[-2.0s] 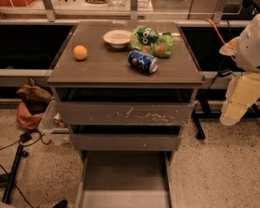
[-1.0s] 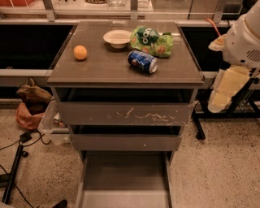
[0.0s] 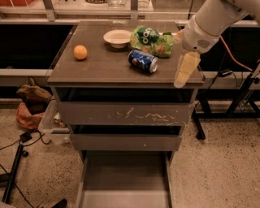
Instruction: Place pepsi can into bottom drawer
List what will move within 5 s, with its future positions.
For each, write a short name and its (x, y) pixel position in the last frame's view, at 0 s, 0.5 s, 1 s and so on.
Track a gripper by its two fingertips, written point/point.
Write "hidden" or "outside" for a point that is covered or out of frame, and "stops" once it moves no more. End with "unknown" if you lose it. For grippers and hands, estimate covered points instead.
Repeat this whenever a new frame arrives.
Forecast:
robot gripper with yellow fingers: (178, 86)/(171, 41) (175, 84)/(169, 40) (167, 77)/(162, 36) (158, 66)/(158, 30) (153, 63)/(155, 30) (146, 62)/(151, 33) (141, 63)/(147, 35) (139, 68)/(146, 40) (137, 70)/(145, 43) (135, 72)/(144, 46) (132, 74)/(143, 48)

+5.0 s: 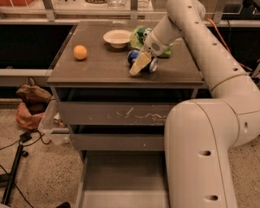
blue pepsi can: (143, 61) (143, 62) (147, 63) (152, 64) (154, 69) (158, 85) (157, 111) (155, 116) (148, 139) (142, 156) (141, 154)
robot gripper with yellow fingers: (132, 74)/(143, 48) (134, 71)/(142, 52) (138, 71)/(145, 54) (142, 72)/(150, 54) (143, 77)/(152, 58) (147, 93)/(156, 73) (145, 118)/(154, 99) (144, 123)/(152, 103) (138, 145)/(146, 126) (132, 162)/(140, 144) (131, 159)/(139, 142)

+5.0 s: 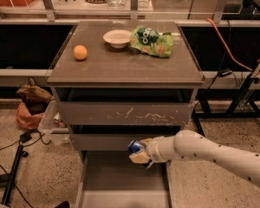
blue pepsi can: (141, 154) (136, 154) (132, 150) (131, 162) (132, 170) (132, 176) (130, 187) (128, 190) stops
robot gripper with yellow fingers: (131, 159)/(139, 142) (127, 159)/(135, 143) (123, 154)/(132, 140) (123, 165)/(132, 152) (124, 173)/(133, 160) (124, 179)/(133, 167) (122, 189)/(131, 178) (121, 192)/(130, 180) (120, 192)/(130, 180) (120, 192)/(130, 180) (119, 196)/(133, 179)

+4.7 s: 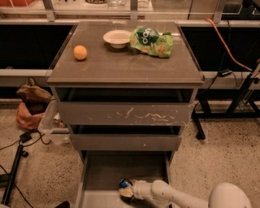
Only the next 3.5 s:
robot gripper with yellow fingers: (120, 192)/(130, 180) (118, 198)/(135, 178) (118, 198)/(138, 177) (122, 195)/(144, 173) (132, 186)/(159, 166) (141, 180)/(173, 160) (145, 173)/(179, 153) (155, 172)/(191, 152)

